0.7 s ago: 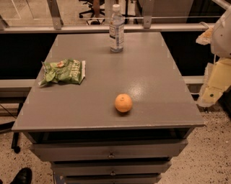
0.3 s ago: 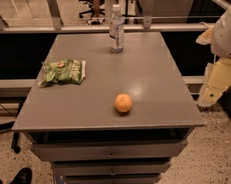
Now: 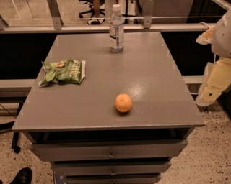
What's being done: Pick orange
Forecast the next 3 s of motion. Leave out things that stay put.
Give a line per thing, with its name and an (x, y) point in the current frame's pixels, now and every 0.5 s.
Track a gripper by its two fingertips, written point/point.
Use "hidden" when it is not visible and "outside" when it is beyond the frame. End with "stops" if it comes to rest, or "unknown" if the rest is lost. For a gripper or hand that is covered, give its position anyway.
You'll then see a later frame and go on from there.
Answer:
orange: (123, 103) (123, 103) (123, 103) (123, 103) (123, 103) (124, 101) (125, 97)
robot gripper: (197, 41)/(199, 103) (177, 59)/(172, 115) (156, 68)/(149, 122) (136, 73)/(128, 125) (128, 77)/(119, 124) (125, 81)/(118, 117) (123, 87)/(119, 104)

